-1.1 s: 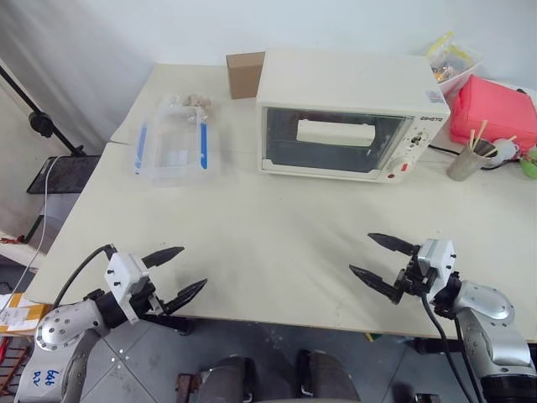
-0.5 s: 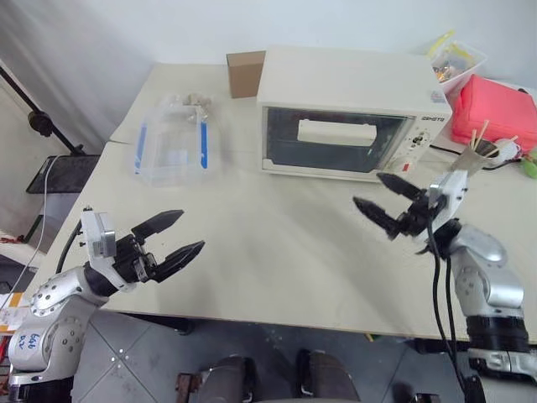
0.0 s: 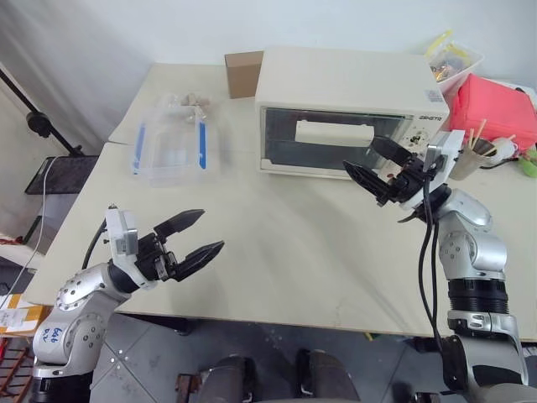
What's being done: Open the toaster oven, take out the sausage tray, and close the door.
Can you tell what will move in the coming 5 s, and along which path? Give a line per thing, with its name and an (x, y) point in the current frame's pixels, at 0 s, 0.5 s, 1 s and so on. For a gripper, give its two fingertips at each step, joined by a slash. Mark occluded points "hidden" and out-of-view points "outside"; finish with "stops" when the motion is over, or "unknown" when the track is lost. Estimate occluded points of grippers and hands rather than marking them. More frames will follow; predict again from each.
glass oven door with white handle: (331, 143) (325, 161) (325, 182) (322, 200) (311, 207) (312, 205) (308, 206) (308, 206) (309, 205) (316, 204) (315, 205)
metal baking tray: hidden hidden hidden (326, 128) (317, 128) (320, 126) (315, 126) (315, 126) (317, 131) (322, 154) (326, 184)
red sausage: hidden hidden hidden (322, 116) (312, 116) (314, 114) (308, 113) (309, 115) (311, 121) (313, 148) (311, 178)
red sausage: hidden hidden hidden (343, 128) (331, 128) (334, 127) (329, 125) (329, 126) (331, 133) (338, 159) (342, 188)
left gripper: (205, 211)/(224, 242) (228, 199)/(242, 221) (254, 185)/(261, 196) (274, 178)/(276, 181) (274, 201)/(275, 204) (248, 186)/(268, 207) (252, 162)/(274, 184) (262, 142)/(285, 164) (270, 131)/(292, 152) (270, 126)/(291, 146) (253, 148)/(265, 160)
right gripper: (369, 139)/(343, 162) (367, 168)/(343, 196) (370, 202)/(349, 235) (374, 220)/(354, 257) (384, 178)/(352, 213) (316, 147)/(302, 158) (298, 139)/(295, 147) (299, 139)/(297, 145) (299, 145)/(298, 149) (302, 170)/(302, 175) (304, 204)/(306, 210)

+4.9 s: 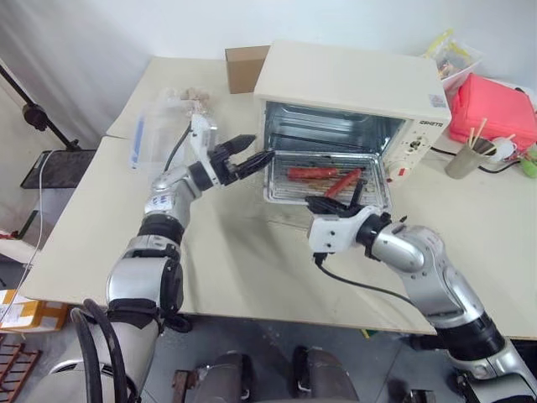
glass oven door with white handle: (315, 205) (317, 205) (317, 205) (317, 205) (315, 206) (310, 205) (310, 197) (337, 143) (337, 143) (348, 144) (327, 142)
metal baking tray: (326, 180) (316, 192) (301, 190) (294, 196) (250, 225) (214, 223) (186, 203) (196, 221) (280, 228) (315, 233) (300, 239)
red sausage: (312, 173) (300, 187) (285, 186) (281, 191) (241, 213) (205, 219) (172, 201) (182, 214) (268, 217) (312, 222) (311, 232)
red sausage: (343, 183) (332, 195) (318, 192) (315, 195) (273, 220) (241, 219) (199, 184) (202, 199) (292, 214) (348, 261) (331, 256)
left gripper: (256, 136)/(275, 152) (253, 172)/(249, 183) (262, 173)/(256, 192) (262, 183)/(260, 186) (215, 213)/(213, 217) (181, 222)/(181, 227) (159, 217)/(162, 220) (166, 224)/(167, 228) (248, 216)/(246, 220) (289, 213)/(287, 217) (266, 219)/(262, 222)
right gripper: (305, 198)/(306, 204) (295, 214)/(298, 220) (285, 213)/(288, 221) (285, 214)/(286, 226) (361, 218)/(355, 231) (387, 232)/(387, 234) (360, 219)/(359, 222) (389, 174)/(386, 179) (398, 250)/(387, 294) (426, 262)/(408, 304) (422, 265)/(402, 307)

